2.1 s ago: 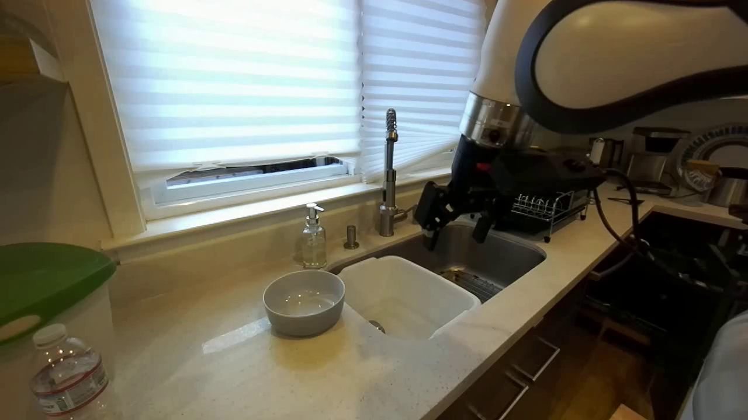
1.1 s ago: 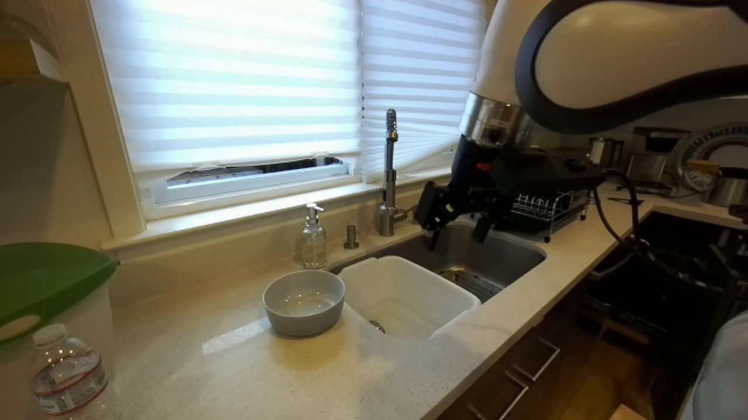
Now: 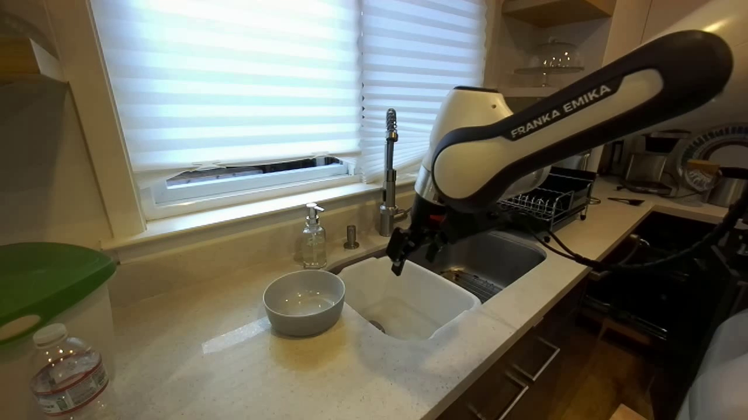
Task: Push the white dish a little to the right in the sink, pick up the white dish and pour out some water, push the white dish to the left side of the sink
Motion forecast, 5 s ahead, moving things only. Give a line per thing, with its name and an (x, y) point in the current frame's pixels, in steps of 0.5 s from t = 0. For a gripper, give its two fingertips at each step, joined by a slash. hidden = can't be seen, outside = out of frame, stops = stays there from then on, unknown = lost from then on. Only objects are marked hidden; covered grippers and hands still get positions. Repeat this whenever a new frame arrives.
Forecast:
gripper: (428, 260)/(397, 272) (424, 285)/(397, 300) (417, 299)/(391, 314) (411, 302)/(384, 315) (402, 312)/(375, 322) (395, 314)/(369, 324) (391, 315)/(366, 326) (392, 318)/(368, 328) (401, 311)/(378, 322) (414, 305)/(393, 318) (407, 304)/(385, 320)

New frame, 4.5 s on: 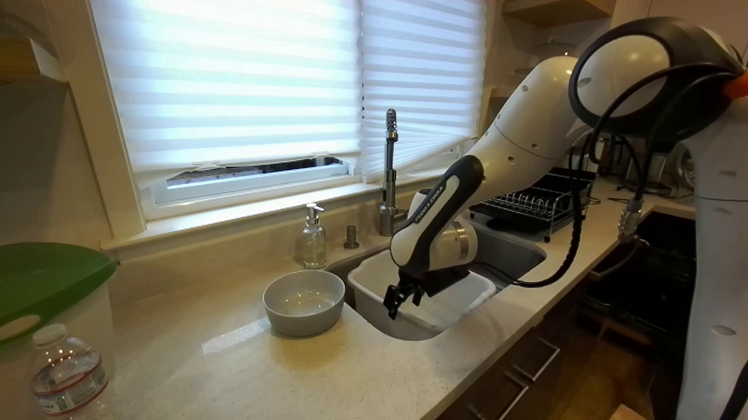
white plastic dish tub: (418, 297) (418, 297) (418, 297) (418, 297) (418, 297) (422, 296) (426, 294) (430, 292) (433, 291) (437, 289) (439, 288)
gripper: (414, 305)/(393, 318) (406, 303)/(384, 320) (408, 287)/(385, 309) (402, 292)/(379, 315) (399, 282)/(376, 304) (393, 283)/(372, 306) (399, 285)/(380, 309) (406, 280)/(388, 304) (415, 278)/(397, 301) stops

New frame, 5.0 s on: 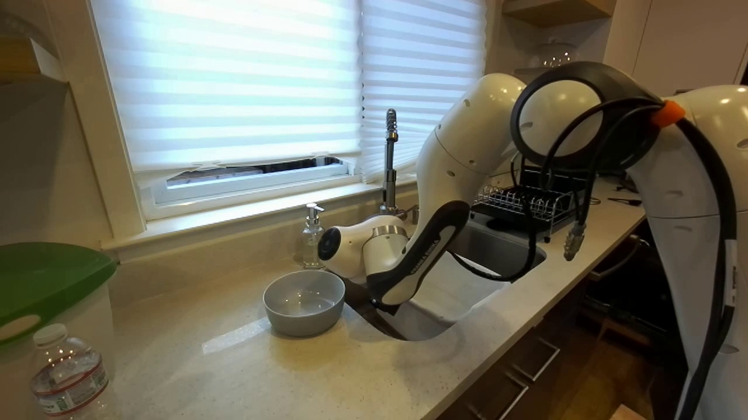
gripper: (410, 278)/(396, 303) (408, 283)/(402, 297) (412, 284)/(403, 304) (415, 289)/(407, 305) (412, 294)/(408, 301) (411, 292)/(407, 298) (410, 287)/(406, 293) (413, 279)/(408, 285) (415, 272)/(411, 277) (415, 266)/(410, 272) (416, 261)/(411, 266)

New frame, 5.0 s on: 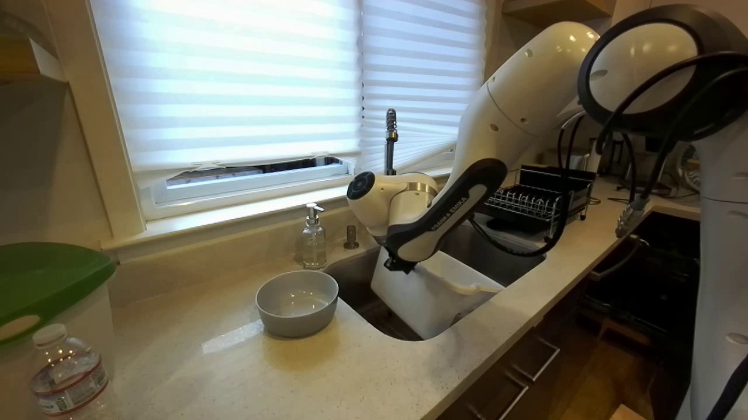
white plastic dish tub: (432, 288) (430, 286) (428, 285) (426, 283) (424, 283) (425, 281) (429, 279) (435, 277) (441, 276) stops
gripper: (416, 261)/(411, 266) (418, 258)/(413, 264) (422, 251)/(417, 256) (420, 241)/(416, 247) (420, 237)/(415, 243) (424, 236)/(419, 242) (434, 235)/(430, 241) (446, 234)/(442, 239) (456, 232)/(452, 238) (463, 232)/(459, 238) (463, 235)/(459, 240)

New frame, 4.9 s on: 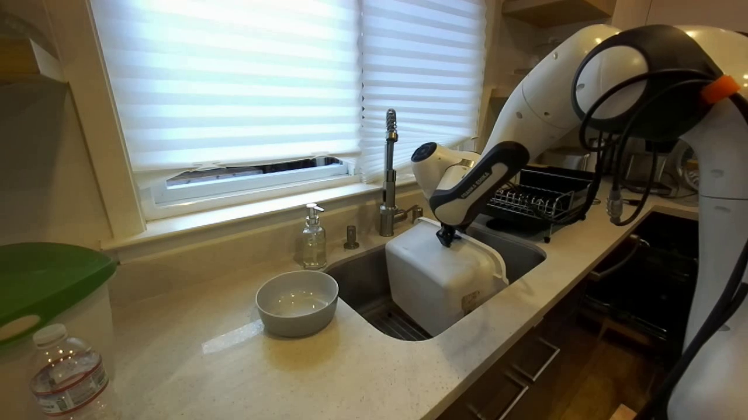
white plastic dish tub: (445, 276) (444, 276) (444, 276) (444, 276) (439, 277) (430, 279) (424, 288) (419, 297) stops
gripper: (463, 235)/(459, 240) (462, 237)/(458, 242) (463, 239)/(459, 243) (462, 240)/(458, 244) (456, 238)/(452, 243) (433, 246)/(430, 251) (408, 273)/(405, 279) (398, 298)/(395, 304) (408, 309)/(401, 319) (409, 288)/(391, 308) (416, 273)/(398, 289)

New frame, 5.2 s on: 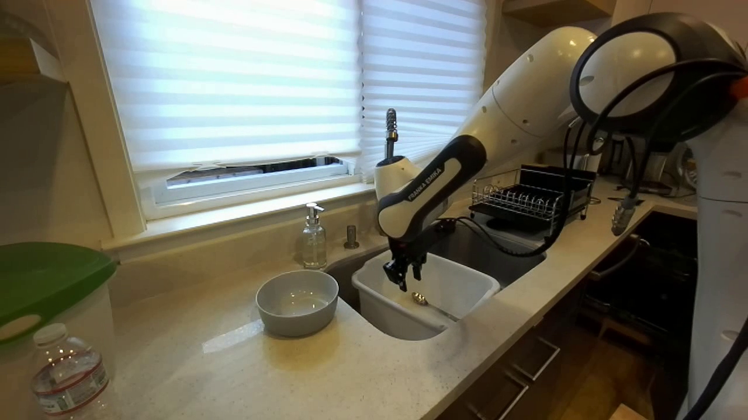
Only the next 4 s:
white plastic dish tub: (422, 296) (422, 296) (420, 299) (415, 300) (411, 302) (407, 303) stops
metal spoon: (434, 307) (433, 307) (431, 309) (426, 313) (421, 315) (415, 319) stops
gripper: (417, 278)/(404, 290) (408, 298)/(407, 299) (397, 310)/(396, 310) (386, 315)/(386, 315) (376, 316)/(375, 316) (368, 318)/(368, 318) (363, 317)/(363, 317) (388, 275)/(384, 277) (433, 221)/(418, 233)

